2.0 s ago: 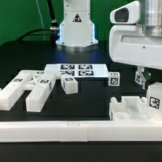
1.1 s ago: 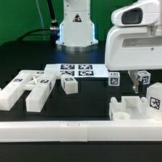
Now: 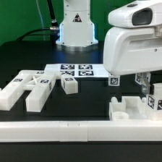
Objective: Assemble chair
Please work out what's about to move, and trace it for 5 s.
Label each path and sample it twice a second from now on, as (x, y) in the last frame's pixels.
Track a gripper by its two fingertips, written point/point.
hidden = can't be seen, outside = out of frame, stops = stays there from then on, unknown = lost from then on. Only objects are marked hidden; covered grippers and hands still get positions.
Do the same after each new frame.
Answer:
white chair seat: (137, 113) (137, 113) (127, 112) (125, 112) stops
white chair leg: (157, 103) (158, 103) (146, 103) (142, 103) (141, 103) stops
gripper: (148, 93)/outside (151, 91)/outside (139, 90)/(155, 92) (129, 87)/(158, 94) (112, 74)/(146, 78) (100, 71)/(132, 73) (85, 71)/(114, 70) (71, 75)/(97, 72) (64, 77)/(88, 73) (57, 72)/(81, 69) (58, 73)/(82, 69)

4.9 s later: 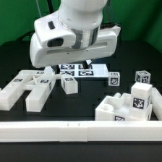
white chair leg: (69, 84) (69, 84) (69, 84) (69, 84) (69, 84) (70, 84) (81, 81) (93, 78) (105, 75) (112, 76) (109, 67)
gripper: (59, 72)/(83, 68) (56, 73)/(80, 70) (54, 75)/(79, 72) (55, 84)/(80, 81) (57, 89)/(80, 85) (64, 88)/(75, 86) (75, 84)/(85, 83) (82, 79)/(92, 78) (101, 76)/(113, 76) (106, 78)/(118, 78) (104, 57)/(117, 56)

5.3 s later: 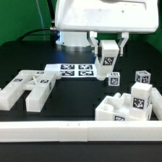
white chair seat: (124, 112) (124, 112) (124, 112) (124, 112) (124, 112) (124, 112) (123, 112) (123, 111) (120, 110) stops
white chair leg: (141, 103) (141, 103) (141, 103) (141, 103) (141, 103) (141, 103) (140, 102) (140, 101) (139, 99) stops
white chair leg: (107, 59) (104, 59) (103, 62) (98, 69) (103, 76) (109, 84) (109, 89) (109, 93) (108, 93) (105, 95) (106, 96)
gripper: (100, 55)/(114, 56) (98, 56)/(113, 55) (96, 57)/(111, 57) (91, 63)/(106, 63) (95, 70)/(110, 70) (102, 78)/(117, 78) (102, 84)/(117, 84) (102, 88)/(117, 88) (101, 89)/(115, 89) (92, 89)/(123, 89) (90, 86)/(123, 87)

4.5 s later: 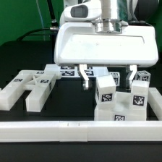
white chair seat: (120, 110) (121, 110) (121, 110) (121, 110) (121, 110) (121, 110) (121, 110) (120, 110) (123, 111) (127, 111) (131, 111)
white chair leg: (139, 99) (140, 99) (140, 99) (140, 99) (140, 99) (140, 99) (140, 99) (139, 99) (141, 101) (146, 101) (150, 100)
white chair leg: (105, 95) (106, 96) (106, 96) (106, 96) (107, 96) (107, 96) (106, 96) (105, 95) (105, 94) (107, 94) (112, 94)
gripper: (92, 89)/(123, 89) (90, 86)/(123, 87) (94, 72)/(127, 72) (91, 79)/(124, 76) (98, 80)/(131, 74) (89, 86)/(123, 80) (96, 87)/(116, 83) (98, 86)/(113, 83) (97, 83)/(112, 82) (99, 82)/(113, 83) (108, 80)/(118, 84)

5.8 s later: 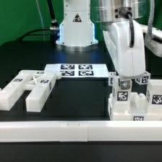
gripper: (122, 80)/(125, 86) (119, 78)/(138, 88) (113, 80)/(142, 87) (106, 82)/(141, 83) (107, 84)/(135, 83) (114, 84)/(129, 83) (114, 83)/(129, 85) (117, 82)/(127, 86) (120, 82)/(127, 87) (113, 80)/(136, 89) (109, 84)/(142, 88)

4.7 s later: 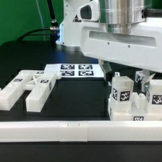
gripper: (112, 81)/(140, 88) (108, 85)/(142, 87) (106, 87)/(140, 84) (111, 88)/(135, 84) (115, 87)/(130, 85) (114, 86)/(129, 87) (115, 85)/(128, 88) (107, 84)/(137, 89) (102, 87)/(137, 86) (102, 89)/(133, 83) (106, 90)/(130, 83)

